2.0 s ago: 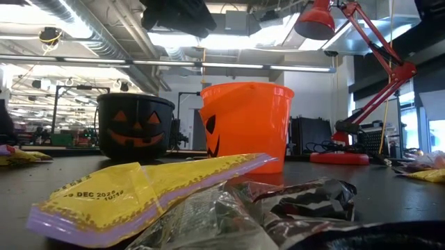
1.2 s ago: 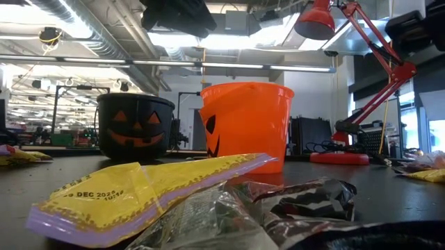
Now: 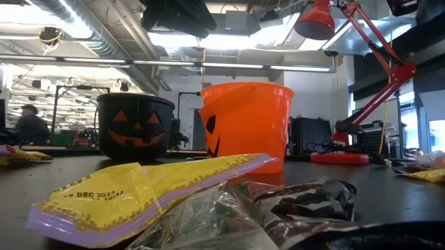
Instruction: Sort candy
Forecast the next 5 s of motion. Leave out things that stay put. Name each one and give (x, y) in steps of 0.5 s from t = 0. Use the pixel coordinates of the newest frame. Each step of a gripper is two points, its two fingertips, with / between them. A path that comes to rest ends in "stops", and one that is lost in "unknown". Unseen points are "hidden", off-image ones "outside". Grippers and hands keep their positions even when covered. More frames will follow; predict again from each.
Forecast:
yellow candy packet: (426, 160) (426, 160) (426, 160) (426, 160) (426, 160) (417, 149) (407, 135) (397, 121) (386, 105) (378, 112) (375, 140)
brown candy bar with white ends: (419, 164) (419, 164) (419, 164) (419, 164) (419, 164) (410, 151) (398, 135) (387, 119) (378, 103) (371, 112) (367, 140)
clear bag of orange candy: (432, 160) (432, 160) (432, 160) (432, 160) (432, 160) (433, 160) (433, 161) (433, 161) (415, 163) (405, 164) (405, 164)
dark brown and silver candy packet: (412, 169) (412, 169) (412, 169) (412, 169) (412, 169) (406, 169) (398, 169) (391, 168) stops
left gripper: (216, 26)/(207, 36) (211, 15)/(204, 25) (207, 6)/(200, 15) (188, 3)/(185, 9) (180, 16)/(178, 28) (179, 18)/(177, 31) (180, 17)/(177, 30) (180, 16)/(177, 29) (180, 15)/(177, 28) (182, 22)/(178, 35) (184, 29)/(179, 42)
right gripper: outside (402, 56)/(398, 46) (386, 56)/(381, 49) (382, 109)/(389, 85) (420, 143)/(414, 127) (418, 140)/(411, 128) (405, 128)/(401, 120) (393, 116)/(390, 111) (383, 101)/(381, 97) (375, 105)/(373, 100) (375, 116)/(370, 111)

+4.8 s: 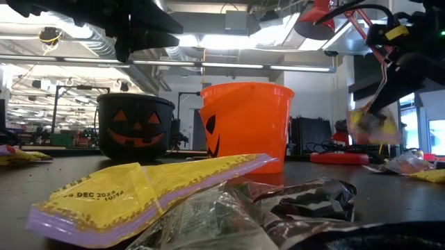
yellow candy packet: (375, 127) (374, 158) (374, 165) stops
brown candy bar with white ends: (367, 128) (366, 157) (366, 163) (366, 163) (364, 164) (357, 158) (343, 142) (328, 110) (307, 41) hidden hidden
left gripper: (184, 29)/(179, 42) (184, 29)/(179, 42) (184, 29)/(179, 42) (184, 30)/(179, 43) (183, 31)/(179, 43) (183, 32)/(179, 44) (183, 31)/(179, 43) (189, 22)/(185, 36) (211, 5)/(208, 18) (246, 0)/(243, 6) (269, 0)/(265, 1)
right gripper: (371, 115)/(368, 110) (379, 117)/(374, 112) (372, 123)/(364, 119) (374, 151)/(364, 146) (373, 162)/(366, 158) (366, 161)/(360, 157) (350, 145)/(346, 142) (337, 115)/(332, 112) (316, 46)/(312, 42) (298, 6)/(294, 4) (290, 1)/(286, 0)

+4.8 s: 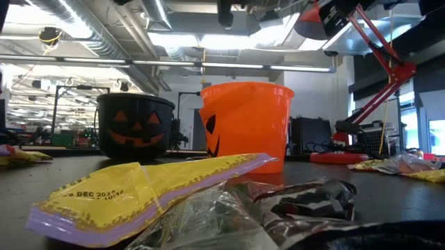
brown candy bar with white ends: hidden hidden hidden (269, 15) (257, 21) (177, 48) hidden hidden hidden hidden hidden
left gripper: (268, 0)/(264, 0) (270, 0)/(266, 3) (272, 0)/(268, 5) (269, 2)/(265, 8) (257, 6)/(253, 11) (179, 37)/(175, 39) (165, 65)/(158, 66) outside outside outside outside
right gripper: (291, 0)/(286, 0) (288, 2)/(284, 0) (285, 4)/(282, 1) (286, 5)/(282, 0) (291, 3)/(286, 0) (306, 12)/(303, 6) (307, 17)/(304, 11) (326, 56)/(322, 51) (355, 117)/(351, 113) (372, 160)/(366, 151) (374, 164)/(368, 159)

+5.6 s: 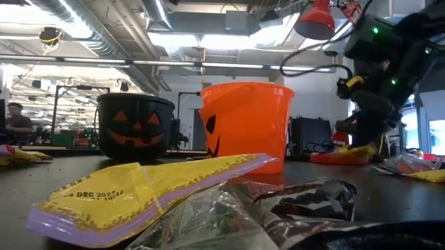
yellow candy packet: (354, 153) (353, 97) (430, 7) hidden hidden hidden hidden hidden hidden hidden hidden
clear bag of orange candy: (405, 164) (405, 164) (405, 164) (405, 164) (405, 164) (403, 163) (400, 162) (397, 161) (361, 111) (316, 49) (268, 49)
left gripper: (232, 0)/(227, 3) (232, 0)/(227, 4) (232, 0)/(227, 4) (232, 0)/(227, 4) (232, 0)/(227, 4) (232, 0)/(227, 5) (232, 0)/(227, 6) (233, 0)/(228, 7) (234, 3)/(228, 10) (235, 6)/(227, 14) outside
right gripper: (357, 151)/(353, 147) (353, 95)/(348, 92) (432, 8)/(428, 4) outside (419, 96)/(408, 96) (416, 111)/(405, 110) (409, 137)/(401, 134) (403, 162)/(397, 158) (365, 117)/(360, 112) (319, 53)/(316, 49) (269, 53)/(266, 49)

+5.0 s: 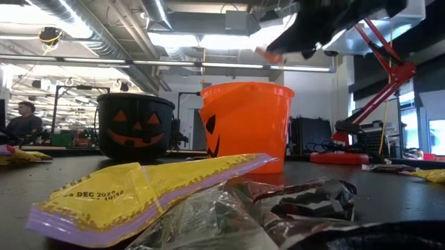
clear bag of orange candy: (268, 49) (254, 74) hidden hidden hidden hidden hidden hidden hidden hidden hidden
dark brown and silver candy packet: (389, 168) (389, 168) (389, 168) (389, 168) (389, 168) (382, 161) (348, 128) (310, 59) (279, 6) (273, 12) (271, 16)
left gripper: outside outside outside outside outside outside outside outside (269, 0)/(266, 6) (276, 0)/(273, 9) (278, 0)/(275, 9)
right gripper: (269, 53)/(266, 49) (277, 68)/(273, 63) (324, 93)/(317, 89) (371, 143)/(363, 139) (387, 173)/(379, 169) (374, 166)/(367, 163) (340, 130)/(334, 126) (312, 60)/(307, 57) (289, 6)/(285, 1) (287, 10)/(283, 5) (286, 12)/(282, 8)

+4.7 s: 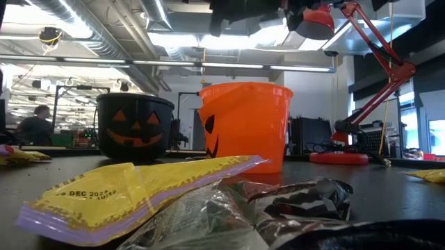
dark brown and silver candy packet: (271, 15) (270, 17) (270, 18) (270, 18) (269, 16) (268, 14) (258, 12) (234, 10) (211, 8) (165, 30) hidden
left gripper: (278, 0)/(275, 10) (278, 0)/(275, 8) (278, 0)/(275, 7) (278, 0)/(275, 7) (278, 1)/(274, 9) (276, 4)/(273, 10) (265, 5)/(262, 10) (240, 6)/(237, 10) (215, 6)/(212, 10) (164, 38)/(160, 40) (151, 63)/(143, 62)
right gripper: (286, 11)/(282, 7) (286, 13)/(282, 9) (286, 14)/(282, 10) (285, 14)/(282, 10) (284, 15)/(281, 9) (285, 16)/(281, 4) (288, 14)/(284, 2) (292, 7)/(287, 1) (296, 0)/(291, 0) stops

